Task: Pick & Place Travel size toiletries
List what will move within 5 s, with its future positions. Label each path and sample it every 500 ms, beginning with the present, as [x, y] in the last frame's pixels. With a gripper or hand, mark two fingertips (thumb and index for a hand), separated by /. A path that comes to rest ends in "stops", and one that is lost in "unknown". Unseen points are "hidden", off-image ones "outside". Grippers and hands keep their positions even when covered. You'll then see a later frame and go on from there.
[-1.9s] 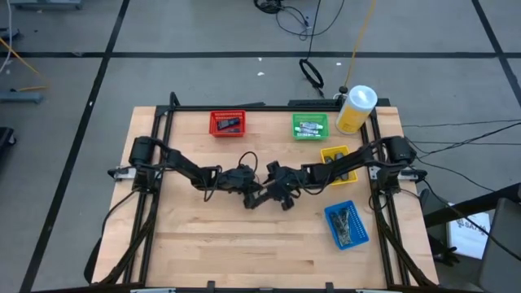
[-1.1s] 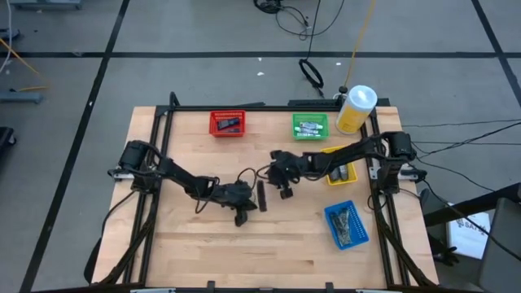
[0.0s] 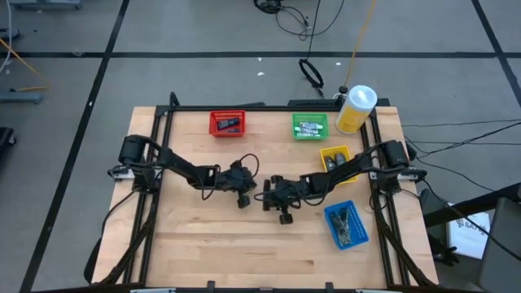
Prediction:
robot's left gripper: [256, 186]/[256, 186] [271, 185]/[271, 185] [270, 188]/[270, 188] [255, 202]/[255, 202] [256, 207]/[256, 207] [264, 194]/[264, 194] [266, 196]/[266, 196] [266, 200]/[266, 200] stops
robot's right gripper: [267, 205]/[266, 205] [271, 210]/[271, 210] [273, 212]/[273, 212] [277, 208]/[277, 208] [276, 199]/[276, 199] [274, 210]/[271, 203] [269, 206]/[267, 196] [271, 202]/[268, 193] stops

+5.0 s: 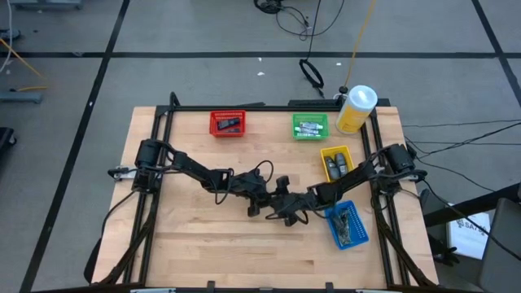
robot's right gripper: [270, 200]/[269, 190] [270, 202]/[268, 192] [277, 205]/[273, 193] [274, 197]/[272, 187] [272, 196]/[270, 186] [270, 192]/[269, 182] [271, 194]/[269, 184] [271, 198]/[269, 186] [273, 202]/[269, 188] [285, 211]/[279, 201] [272, 186]/[270, 177]

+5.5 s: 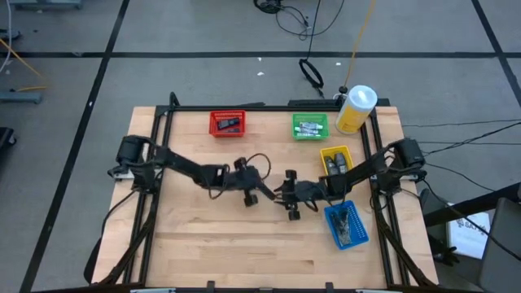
black comb: [265, 190] [262, 194] [258, 202] [258, 202] [258, 201] [260, 201] stops
robot's left gripper: [262, 182]/[262, 182] [260, 182]/[260, 182] [261, 191]/[261, 191] [263, 192]/[263, 192] [264, 197]/[264, 197] [265, 198]/[265, 198] [267, 196]/[267, 196] [251, 189]/[251, 189] [256, 196]/[256, 196] [258, 202]/[258, 202] [259, 202]/[258, 202]

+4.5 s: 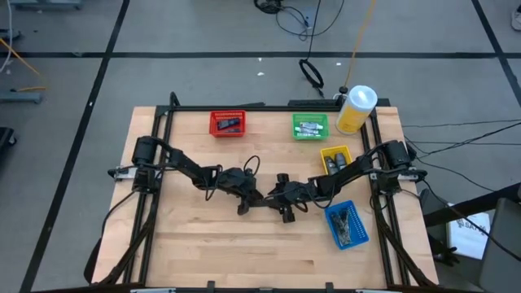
black comb: [262, 203] [263, 203] [262, 203] [263, 194] [261, 193] [261, 196] [270, 198] [294, 198] [317, 214] [339, 230] [338, 229]
robot's left gripper: [258, 202]/[258, 202] [259, 202]/[258, 202] [259, 200]/[259, 200] [259, 199]/[259, 199] [260, 198]/[260, 198] [261, 198]/[261, 198] [259, 197]/[259, 197] [251, 179]/[251, 179] [251, 182]/[252, 182] stops
robot's right gripper: [271, 201]/[270, 190] [270, 198]/[268, 187] [268, 197]/[266, 187] [264, 193]/[262, 183] [265, 195]/[263, 185] [266, 199]/[263, 189] [268, 197]/[268, 196] [292, 189]/[292, 189] [344, 220]/[345, 220] [350, 218]/[350, 218] [341, 223]/[346, 219]

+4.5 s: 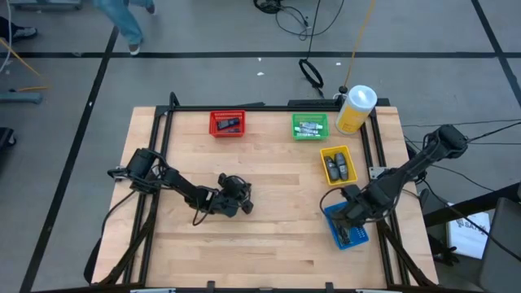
hand on the left: outside outside outside [18, 108]/[13, 112] [40, 149]/[35, 155] [42, 189]/[38, 196] [64, 232]/[62, 240] [77, 228]/[73, 236] [90, 224]/[85, 233] [92, 211]/[86, 221] outside
hand on the right: outside outside outside outside outside [169, 9]/[174, 4] [137, 35]/[151, 20] outside outside outside outside
robot's left gripper: [252, 184]/[252, 184] [255, 182]/[255, 183] [255, 182]/[256, 183] [257, 187]/[257, 188] [257, 188]/[258, 188] [261, 172]/[262, 172] [269, 175]/[270, 176] [273, 180]/[273, 181] [261, 172]/[261, 172] [231, 166]/[231, 166] [211, 164]/[211, 164]
robot's right gripper: [350, 218]/[350, 218] [341, 223]/[346, 219] [324, 225]/[323, 210] [301, 238]/[299, 221] [298, 227]/[296, 214] [310, 188]/[310, 188] [319, 181]/[319, 181] [319, 181]/[319, 181] [321, 184]/[321, 183] [324, 177]/[324, 177] [326, 170]/[326, 170]

